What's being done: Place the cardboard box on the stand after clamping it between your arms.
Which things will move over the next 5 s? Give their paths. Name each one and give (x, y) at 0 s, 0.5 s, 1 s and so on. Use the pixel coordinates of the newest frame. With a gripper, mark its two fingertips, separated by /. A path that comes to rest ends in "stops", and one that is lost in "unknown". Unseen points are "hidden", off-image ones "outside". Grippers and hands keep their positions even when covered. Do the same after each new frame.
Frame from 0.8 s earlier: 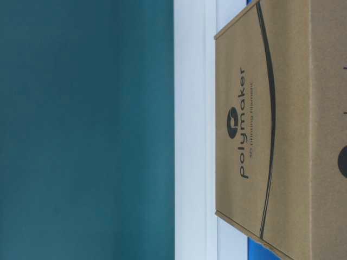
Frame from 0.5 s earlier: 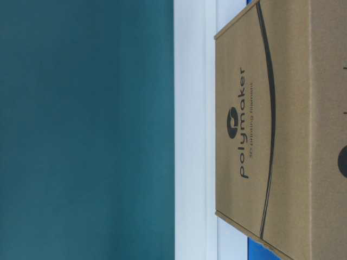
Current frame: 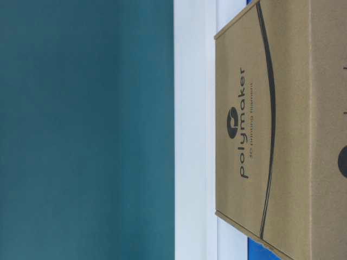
brown Polymaker cardboard box: (293, 128) (293, 128) (293, 128) (293, 128) (293, 128) (290, 127) (265, 124) (157, 123) (69, 125) (75, 127) (99, 126)
left gripper: outside outside outside outside outside (263, 231)/(265, 238) (238, 229)/(240, 237) (136, 230)/(138, 237) (63, 231)/(65, 238) (69, 231)/(71, 237) (89, 228)/(91, 235)
right gripper: outside outside outside outside outside (276, 20)/(278, 13) (252, 17)/(254, 11) (150, 12)/(153, 6) (76, 16)/(79, 10) (82, 23)/(84, 16) (102, 31)/(104, 24)

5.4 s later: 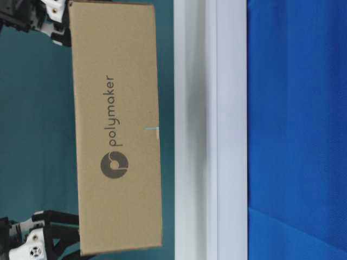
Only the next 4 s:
brown Polymaker cardboard box: (119, 127) (132, 130) (145, 127) (160, 126) (169, 125) (174, 125) stops
left gripper: (107, 225)/(108, 234) (121, 215)/(123, 222) (137, 203)/(138, 208) (147, 196)/(149, 201) (155, 197)/(157, 201) (155, 207)/(157, 212) (131, 231)/(134, 236) (106, 244)/(111, 250) outside
right gripper: (119, 41)/(120, 34) (143, 45)/(145, 39) (154, 51)/(156, 45) (174, 52)/(176, 47) (183, 51)/(184, 46) (180, 45)/(181, 40) (151, 22)/(153, 19) (121, 1)/(125, 0) outside

